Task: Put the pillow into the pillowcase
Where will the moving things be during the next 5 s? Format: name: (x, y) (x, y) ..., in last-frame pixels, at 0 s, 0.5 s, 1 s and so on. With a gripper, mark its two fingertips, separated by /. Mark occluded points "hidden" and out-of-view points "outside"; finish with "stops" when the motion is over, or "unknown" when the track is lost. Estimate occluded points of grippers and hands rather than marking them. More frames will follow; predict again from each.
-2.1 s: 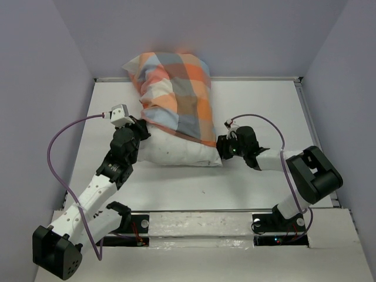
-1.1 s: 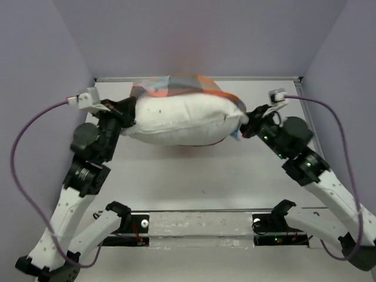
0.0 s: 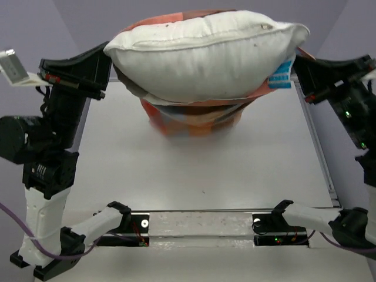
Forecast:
white pillow: (202, 70) (206, 92) (228, 103) (241, 104) (240, 101) (239, 105) (240, 106) (240, 106) (239, 110) (237, 115) (235, 120)
orange and blue checked pillowcase: (198, 85) (214, 105) (230, 107) (236, 107) (235, 106) (234, 108) (235, 109) (235, 109) (235, 112) (234, 116) (234, 121)
robot's left gripper: (113, 40)/(113, 40) (87, 19)/(87, 19) (125, 69)/(125, 69) (162, 142)/(167, 145) (204, 158)/(210, 168) (212, 153)/(227, 164) (208, 152)/(228, 164) (207, 148)/(230, 160) (213, 147)/(221, 151) (206, 139)/(206, 139) (107, 34)/(107, 34)
robot's right gripper: (290, 48)/(290, 48) (277, 59)/(277, 59) (293, 35)/(293, 35) (264, 27)/(264, 27) (262, 25)/(262, 25) (256, 35)/(256, 35) (259, 36)/(259, 36) (259, 36)/(259, 36) (256, 37)/(256, 37) (256, 38)/(256, 38) (294, 43)/(294, 43)

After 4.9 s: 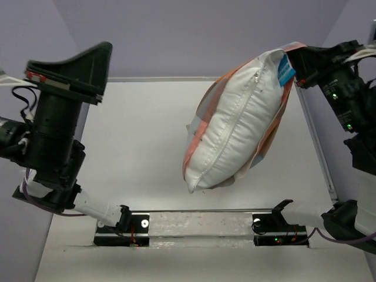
white pillow: (235, 120) (235, 119) (204, 139) (214, 164) (211, 162) (209, 157) (194, 136) (182, 131) stops
orange and blue checked pillowcase: (234, 120) (237, 128) (214, 148) (221, 162) (221, 161) (217, 156) (195, 132) (179, 128) stops
robot's left gripper: (117, 44)/(117, 44) (209, 141)/(233, 161) (165, 146)/(186, 157) (160, 125)/(190, 139) (146, 102)/(173, 103) (157, 125)/(172, 124) (163, 145)/(163, 145) (185, 149)/(197, 154) (212, 150)/(226, 163) (210, 148)/(222, 166) (210, 148)/(210, 149)
robot's right gripper: (288, 41)/(288, 41) (230, 39)/(230, 39) (166, 77)/(166, 77) (152, 115)/(162, 109) (222, 138)/(222, 138) (224, 159)/(240, 159) (194, 103)/(203, 104) (198, 102)/(211, 99) (235, 161)/(244, 162) (231, 169)/(242, 172) (221, 169)/(230, 171)

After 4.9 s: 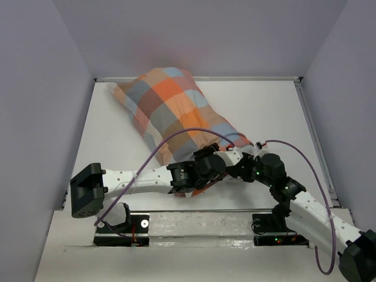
orange and blue checked pillowcase: (177, 127) (174, 123) (172, 120) (170, 125) (169, 129) (169, 131) (169, 132) (169, 132) (170, 134) (171, 141) (171, 142)
robot's left gripper: (207, 147)/(212, 155) (222, 147)/(222, 147) (235, 155)/(235, 155) (226, 158)/(226, 158) (234, 159)/(238, 162) (235, 168)/(252, 183) (178, 179)/(193, 181) (179, 188)/(189, 188) (191, 191)/(191, 191) (195, 205)/(195, 205) (196, 210)/(196, 210)
robot's right gripper: (222, 169)/(232, 172) (216, 160)/(218, 161) (204, 135)/(204, 135) (205, 138)/(214, 140) (242, 145)/(249, 147) (246, 129)/(260, 133) (236, 134)/(248, 137) (234, 134)/(246, 137) (245, 132)/(256, 138) (243, 129)/(250, 133) (243, 132)/(249, 136)

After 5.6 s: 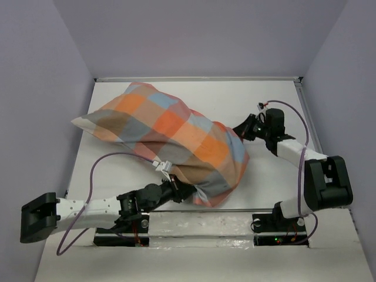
orange and blue checked pillowcase: (169, 141) (179, 125) (184, 118) (191, 116) (193, 116) (193, 116) (192, 116) (185, 117) (193, 123) (195, 125) (170, 133)
robot's left gripper: (196, 187)/(196, 187) (193, 167)/(193, 167) (205, 177)/(205, 177) (222, 173)/(233, 181) (142, 117)/(157, 110) (105, 127)/(116, 113) (119, 120)/(121, 115) (100, 124)/(100, 124) (93, 147)/(99, 132) (130, 112)/(146, 105) (154, 113)/(174, 111)
robot's right gripper: (230, 131)/(230, 131) (241, 107)/(241, 107) (255, 94)/(255, 94) (263, 78)/(278, 82) (251, 113)/(262, 118) (249, 150)/(261, 156) (241, 171)/(245, 174) (263, 151)/(263, 151) (275, 138)/(289, 149) (246, 121)/(260, 127) (199, 165)/(213, 160)

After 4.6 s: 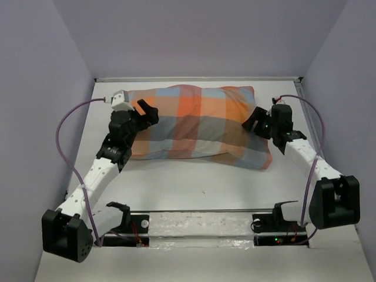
orange and blue checked pillowcase: (195, 125) (167, 134) (152, 143) (149, 145) (150, 145) (160, 147) (183, 147) (219, 144) (220, 143) (202, 137) (197, 135)
robot's left gripper: (138, 115)/(155, 109) (159, 112)/(179, 112) (192, 123)/(212, 132) (161, 105)/(182, 107) (156, 107)/(176, 107) (146, 104)/(164, 101) (143, 102)/(161, 97) (126, 107)/(144, 100) (156, 124)/(166, 121) (135, 134)/(141, 129) (106, 108)/(122, 101)
robot's right gripper: (242, 125)/(254, 130) (203, 158)/(218, 154) (228, 153)/(238, 154) (219, 152)/(225, 154) (223, 152)/(223, 152) (245, 152)/(245, 152) (266, 141)/(266, 141) (277, 109)/(289, 121) (267, 127)/(279, 137) (233, 105)/(245, 111) (254, 85)/(271, 88)

